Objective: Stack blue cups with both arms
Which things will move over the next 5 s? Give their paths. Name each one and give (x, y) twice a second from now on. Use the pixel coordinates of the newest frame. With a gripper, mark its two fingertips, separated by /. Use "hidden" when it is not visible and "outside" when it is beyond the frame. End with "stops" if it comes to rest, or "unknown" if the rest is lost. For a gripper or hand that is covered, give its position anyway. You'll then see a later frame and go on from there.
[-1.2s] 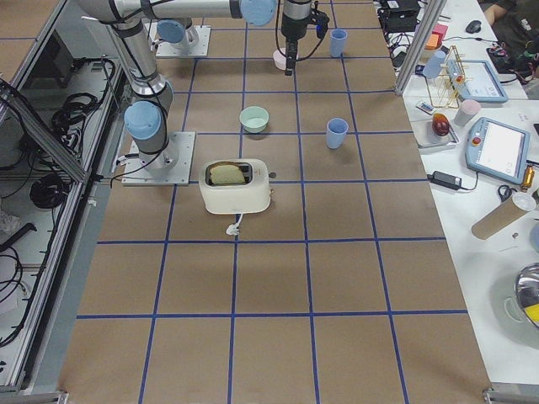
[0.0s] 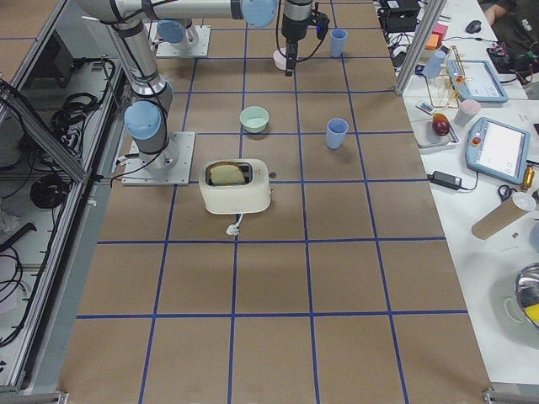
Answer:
blue cup: (337, 133) (337, 133) (337, 133) (337, 133) (336, 133) (335, 134) (337, 134) (334, 121) (329, 98) (315, 69) (311, 61)
blue cup: (338, 43) hidden hidden hidden hidden (325, 66) (318, 78) (315, 83) stops
right gripper: (289, 77)/(289, 72) (311, 95)/(311, 90) (333, 113)/(333, 108) (347, 128)/(347, 123) (346, 138)/(346, 132) (345, 146)/(345, 140) (343, 142)/(343, 137) (338, 125)/(339, 122) (333, 102)/(333, 98) (317, 71)/(318, 68) (312, 62)/(312, 59)
left gripper: outside outside outside (338, 40)/(338, 37) (332, 50)/(332, 47) (325, 60)/(325, 58) (318, 72)/(318, 69) (311, 59)/(311, 55) (305, 29)/(305, 26) outside outside

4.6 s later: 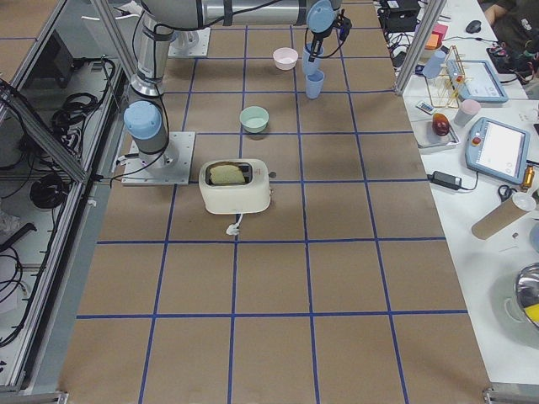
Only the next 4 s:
blue cup: (311, 61) (311, 61) (312, 63) (313, 67) (314, 72) stops
right gripper: (312, 61)/(312, 59) (312, 62)/(312, 59) (312, 64)/(313, 61) (313, 67)/(314, 64) (315, 70)/(316, 67) (319, 74)/(319, 71) (327, 83)/(327, 78) (317, 79)/(317, 74) (307, 75)/(307, 70)

